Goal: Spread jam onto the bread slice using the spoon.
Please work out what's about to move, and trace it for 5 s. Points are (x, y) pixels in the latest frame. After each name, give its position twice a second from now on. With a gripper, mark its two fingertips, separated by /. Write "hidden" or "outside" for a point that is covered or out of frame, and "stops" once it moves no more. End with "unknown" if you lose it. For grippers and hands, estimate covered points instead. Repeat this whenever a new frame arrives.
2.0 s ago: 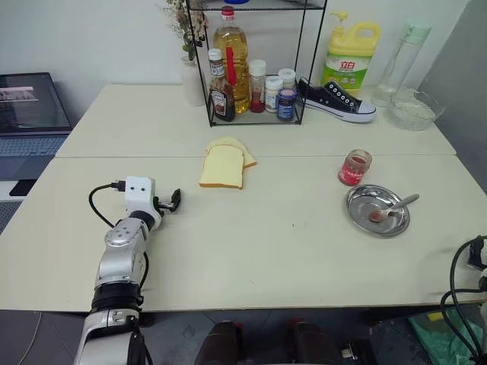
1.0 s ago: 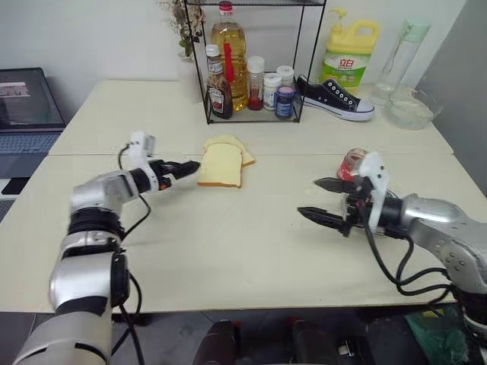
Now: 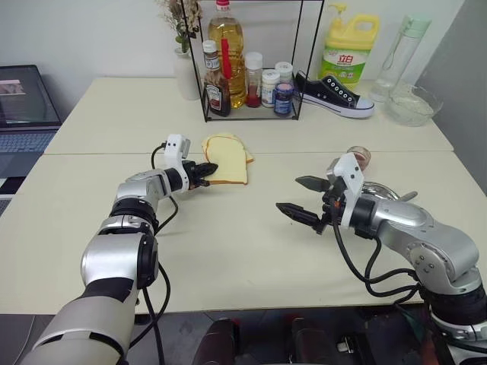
white bread slice: (227, 160) (259, 155) (257, 206) (253, 217) stops
metal spoon: (391, 208) (391, 208) (391, 208) (391, 208) (391, 208) (387, 205) (387, 205) (387, 205) (393, 190) (392, 138) (377, 132)
left gripper: (218, 166)/(215, 170) (248, 157)/(245, 160) (246, 209)/(242, 212) (245, 230)/(230, 226) (264, 227)/(256, 197) (318, 216)/(317, 176) (317, 227)/(316, 187) (312, 224)/(310, 186) (315, 217)/(310, 180) (316, 183)/(301, 151) (319, 179)/(302, 147)
right gripper: (275, 204)/(294, 179) (300, 206)/(321, 183) (299, 243)/(317, 216) (309, 245)/(327, 218) (387, 214)/(394, 213) (418, 190)/(420, 198) (398, 181)/(402, 190) (393, 189)/(396, 195) (401, 171)/(403, 177) (403, 111)/(404, 118) (383, 109)/(385, 115)

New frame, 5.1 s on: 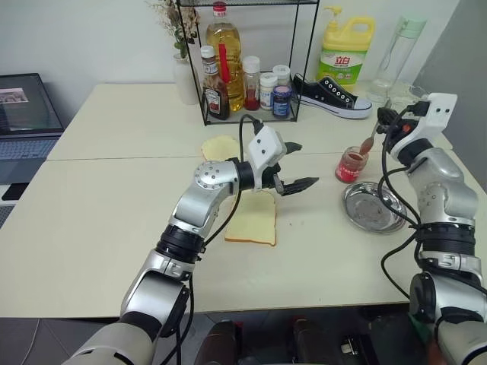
metal spoon: (374, 131) (362, 145) (358, 150) (367, 146) (369, 138) (333, 130) (297, 132) (256, 173) (237, 199) (251, 191) (258, 188)
left gripper: (320, 178)/(302, 147) (321, 178)/(304, 146) (322, 178)/(305, 145) (322, 178)/(305, 146) (314, 183)/(298, 151) (275, 202)/(258, 173) (241, 220)/(223, 193) (231, 234)/(209, 210) (226, 239)/(201, 216) (231, 233)/(208, 210) (233, 228)/(210, 205)
right gripper: (379, 109)/(381, 115) (364, 124)/(368, 130) (360, 133)/(363, 138) (374, 129)/(377, 136) (380, 116)/(383, 124) (342, 106)/(344, 114) (300, 108)/(303, 115) (250, 154)/(254, 159) (225, 182)/(230, 187) (242, 174)/(247, 179) (249, 171)/(253, 175)

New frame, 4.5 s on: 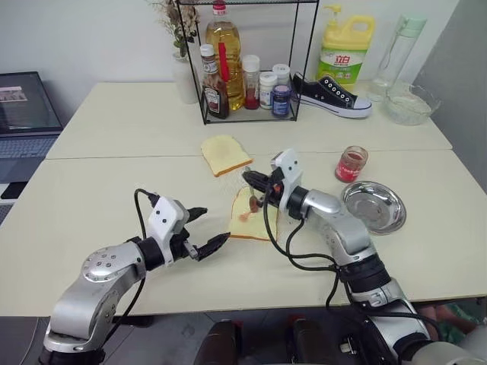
metal spoon: (251, 191) (258, 188) (265, 184) (266, 189) (265, 178) (259, 187) (262, 195) (273, 191) (281, 186) (285, 184) (278, 187)
left gripper: (231, 233)/(208, 210) (233, 228)/(210, 205) (234, 223)/(212, 199) (235, 221)/(213, 197) (235, 224)/(213, 200) (233, 226)/(212, 202) (232, 226)/(212, 201) (233, 224)/(212, 199) (233, 223)/(214, 198) (237, 222)/(216, 197) (237, 222)/(217, 197)
right gripper: (242, 174)/(247, 179) (249, 171)/(253, 175) (255, 168)/(259, 172) (255, 173)/(259, 177) (259, 160)/(262, 164) (257, 167)/(260, 173) (261, 176)/(264, 181) (270, 172)/(273, 177) (281, 167)/(284, 172) (288, 167)/(291, 172) (280, 169)/(283, 175)

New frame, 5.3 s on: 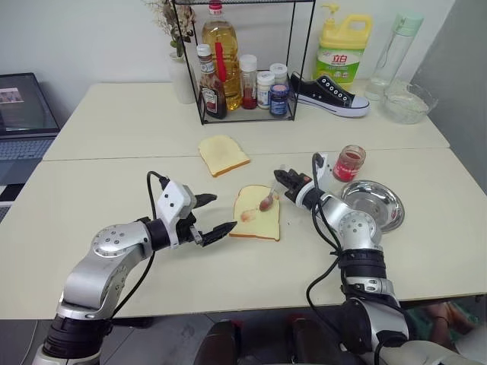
metal spoon: (272, 190) (265, 194) (276, 182) (275, 189) (268, 193) (257, 196) (257, 199) (276, 191) (349, 175) (401, 188) (396, 198)
left gripper: (237, 221)/(218, 196) (237, 224)/(216, 198) (237, 223)/(216, 198) (237, 223)/(216, 198) (236, 223)/(216, 198) (236, 223)/(216, 198) (236, 222)/(215, 198) (238, 220)/(218, 195) (271, 234)/(264, 196) (321, 231)/(314, 195) (338, 230)/(330, 195)
right gripper: (274, 171)/(276, 176) (265, 176)/(268, 181) (277, 163)/(280, 169) (276, 170)/(279, 175) (267, 174)/(270, 179) (255, 177)/(258, 182) (253, 180)/(256, 185) (273, 171)/(276, 177) (350, 151)/(353, 158) (410, 169)/(411, 177) (407, 181)/(407, 190)

